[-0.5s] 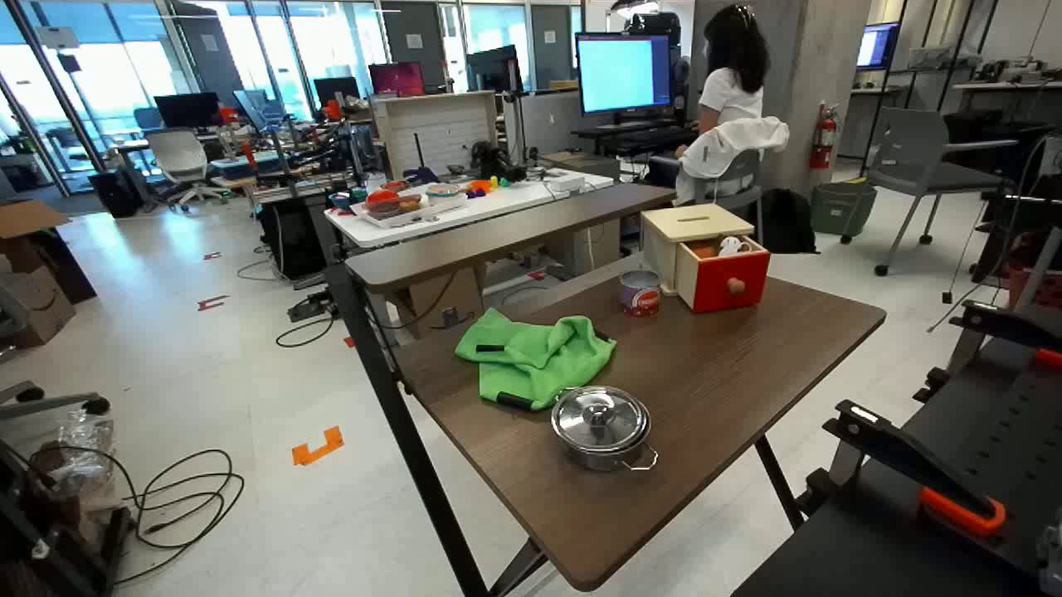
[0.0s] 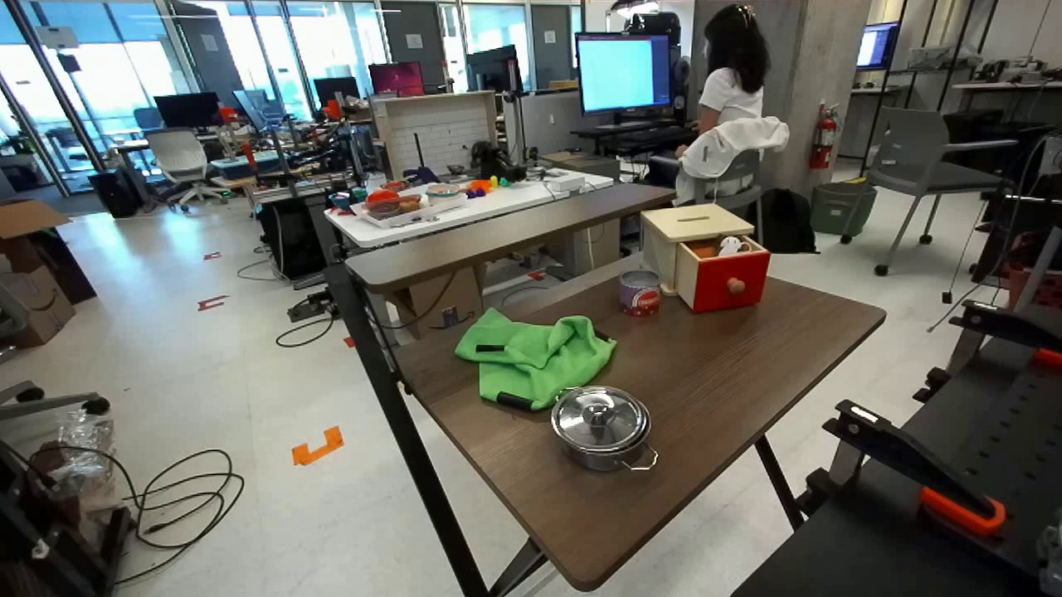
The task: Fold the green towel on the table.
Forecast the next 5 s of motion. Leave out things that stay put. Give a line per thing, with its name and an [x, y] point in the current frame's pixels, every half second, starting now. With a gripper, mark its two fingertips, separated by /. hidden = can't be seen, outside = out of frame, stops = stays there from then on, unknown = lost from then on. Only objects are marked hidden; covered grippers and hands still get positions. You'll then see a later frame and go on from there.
green towel: [534, 357] [534, 357] [534, 357] [534, 357] [534, 357] [534, 357] [534, 357] [534, 357] [533, 357] [550, 353] [574, 346]
gripper: outside outside outside [1000, 51]/[915, 81] [808, 164]/[732, 181] [711, 234]/[644, 245] [676, 289]/[615, 299] [670, 323]/[614, 338] [646, 337]/[592, 352] [635, 338]/[611, 345] [637, 336]/[631, 338]

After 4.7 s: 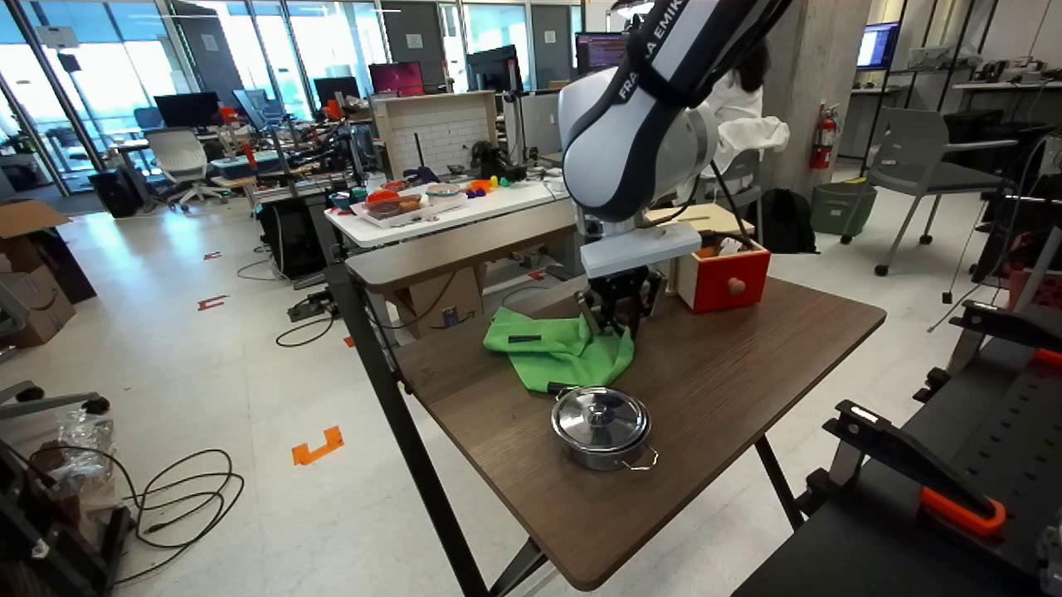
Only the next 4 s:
green towel: [563, 350] [584, 342] [606, 334] [625, 326] [623, 325] [625, 337] [621, 349] stops
gripper: [633, 338]/[625, 340] [649, 334]/[643, 335] [674, 312]/[668, 314] [679, 255]/[672, 256] [656, 239]/[648, 240] [633, 271]/[626, 272] [606, 311]/[600, 313] [585, 327]/[577, 329] [594, 313]/[554, 324]

